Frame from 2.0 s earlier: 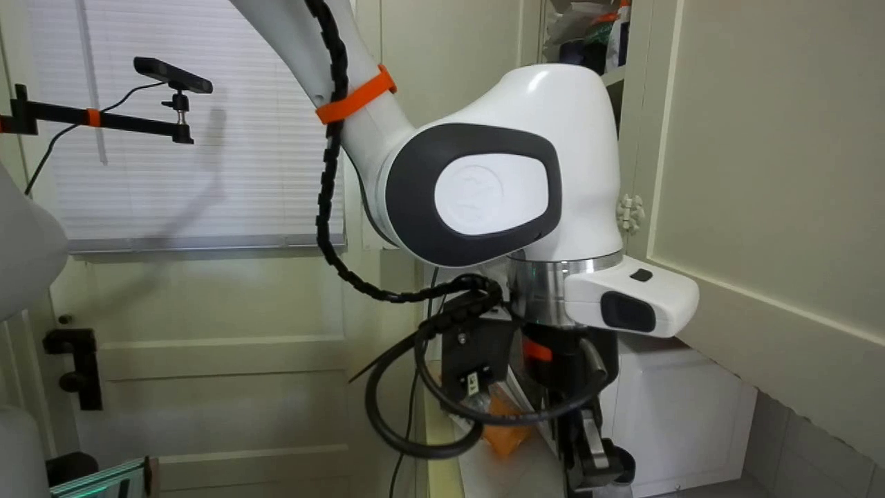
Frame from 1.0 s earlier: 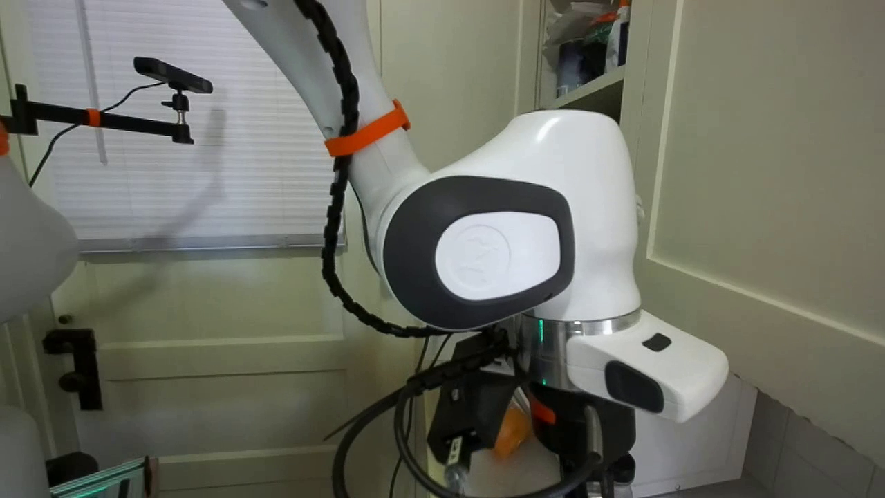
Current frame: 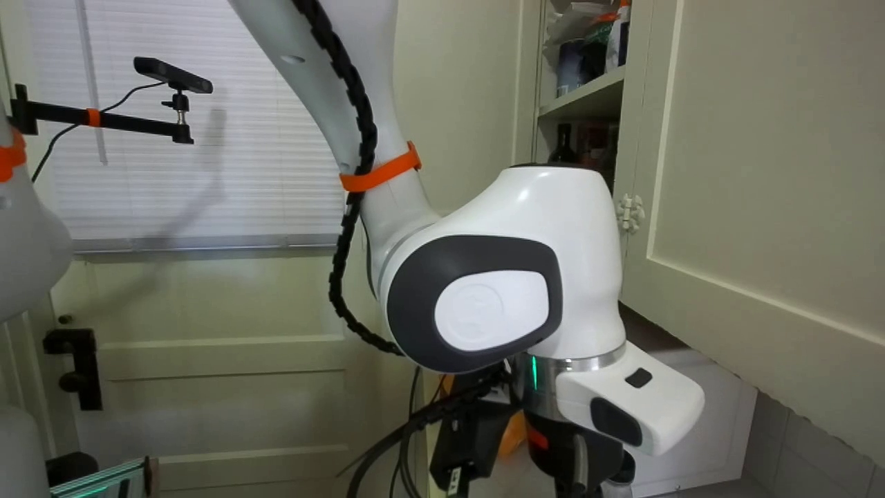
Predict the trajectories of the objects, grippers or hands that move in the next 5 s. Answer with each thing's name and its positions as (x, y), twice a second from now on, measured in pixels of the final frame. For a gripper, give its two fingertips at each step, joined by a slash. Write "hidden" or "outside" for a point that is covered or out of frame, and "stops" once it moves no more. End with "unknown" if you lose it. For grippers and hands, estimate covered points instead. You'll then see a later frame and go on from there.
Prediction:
gripper: outside outside outside outside outside outside outside outside (552, 478)/(538, 445) (565, 467)/(526, 402) (565, 468)/(524, 401)

